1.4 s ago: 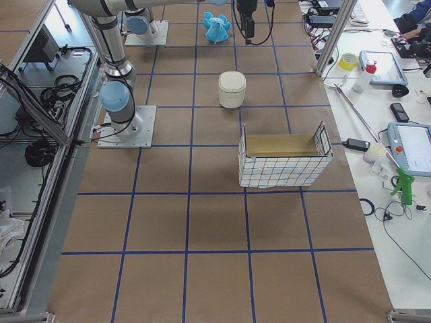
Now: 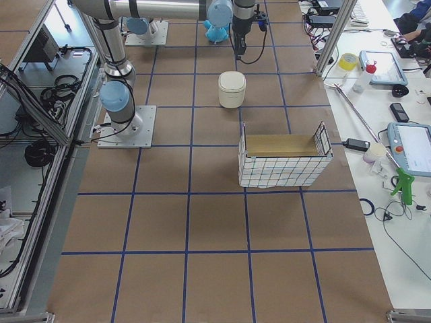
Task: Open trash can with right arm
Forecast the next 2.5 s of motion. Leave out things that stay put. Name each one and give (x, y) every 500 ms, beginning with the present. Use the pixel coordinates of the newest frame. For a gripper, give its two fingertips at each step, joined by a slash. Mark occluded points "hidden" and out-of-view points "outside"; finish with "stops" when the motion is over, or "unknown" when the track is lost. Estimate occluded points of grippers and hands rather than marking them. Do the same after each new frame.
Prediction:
black robot gripper: (238, 60)/(239, 59) (234, 74)/(235, 73) (235, 78)/(236, 76) (241, 72)/(241, 71) (247, 62)/(247, 61) (251, 54)/(251, 52)

